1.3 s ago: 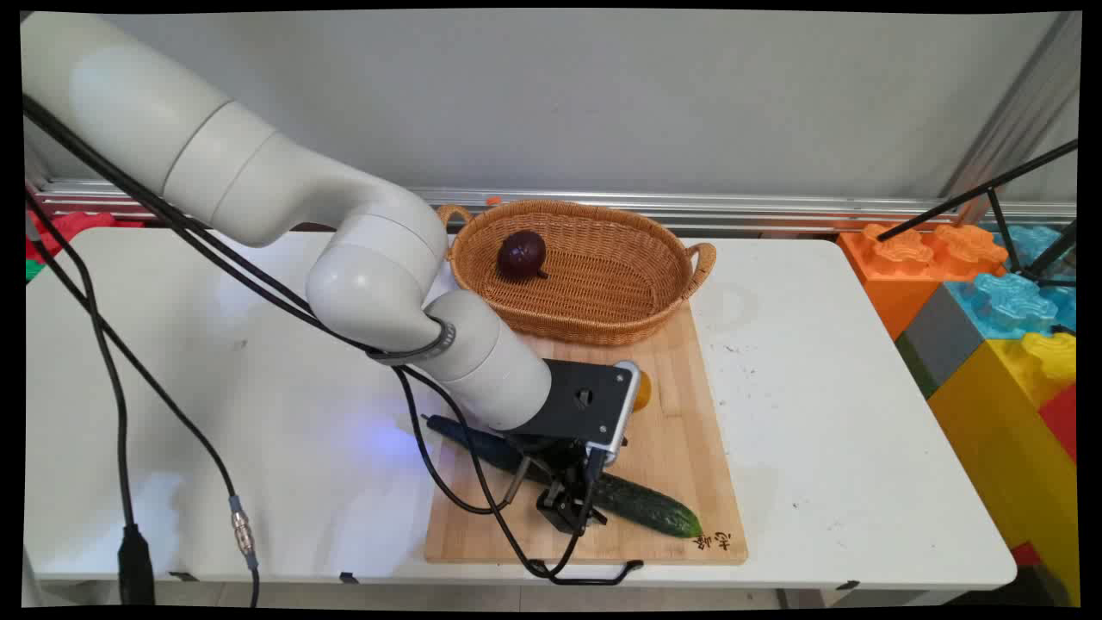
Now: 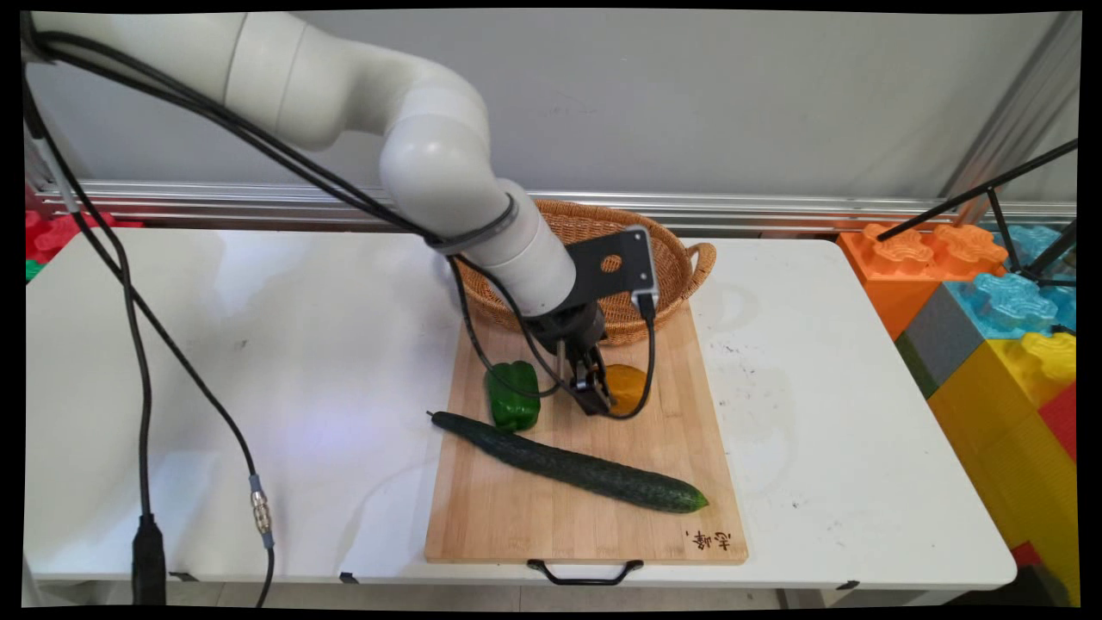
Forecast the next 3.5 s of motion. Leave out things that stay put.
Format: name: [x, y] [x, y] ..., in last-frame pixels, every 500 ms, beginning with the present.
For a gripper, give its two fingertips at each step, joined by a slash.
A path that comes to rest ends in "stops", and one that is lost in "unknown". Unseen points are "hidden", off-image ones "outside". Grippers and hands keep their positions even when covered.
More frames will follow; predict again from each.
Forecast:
yellow-orange potato: [618, 387] [618, 385] [618, 383] [618, 377] [617, 319] [615, 260] [611, 230] [603, 239]
robot gripper: [598, 412]/[594, 369] [604, 409]/[599, 368] [610, 407]/[603, 367] [617, 401]/[608, 363] [617, 345]/[608, 308] [618, 289]/[608, 253] [616, 257]/[606, 224] [610, 263]/[601, 232]

